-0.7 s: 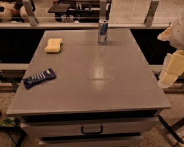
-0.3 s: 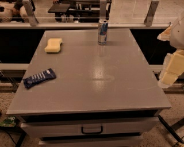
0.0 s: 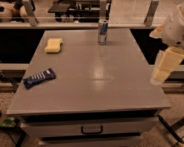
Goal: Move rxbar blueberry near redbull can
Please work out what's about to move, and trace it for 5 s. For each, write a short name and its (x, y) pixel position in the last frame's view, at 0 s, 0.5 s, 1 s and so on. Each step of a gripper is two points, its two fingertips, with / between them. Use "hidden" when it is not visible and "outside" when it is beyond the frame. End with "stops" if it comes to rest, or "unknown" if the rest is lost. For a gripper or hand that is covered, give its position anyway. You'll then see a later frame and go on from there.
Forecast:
robot gripper: (155, 83)/(151, 35) (135, 79)/(129, 33) (114, 78)/(105, 34) (92, 79)/(81, 36) (77, 81)/(67, 40) (66, 85)/(57, 46) (55, 88)/(47, 52) (51, 89)/(43, 56) (48, 88)/(40, 60) (46, 86)/(39, 65) (43, 82)/(40, 73)

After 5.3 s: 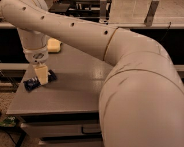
dark blue RXBAR snack bar: (40, 81) (54, 71) (68, 60) (77, 52) (83, 48) (86, 45) (89, 43) (98, 41) (104, 40) (107, 42) (109, 47)
robot gripper: (44, 84)/(41, 77) (56, 72)/(54, 67) (69, 58)/(68, 55) (78, 50)/(78, 47) (83, 46)/(83, 43) (87, 44)/(86, 41) (90, 42)/(90, 39) (98, 39)/(98, 37) (106, 39)/(105, 36) (108, 40)/(108, 38) (110, 46)/(109, 37)

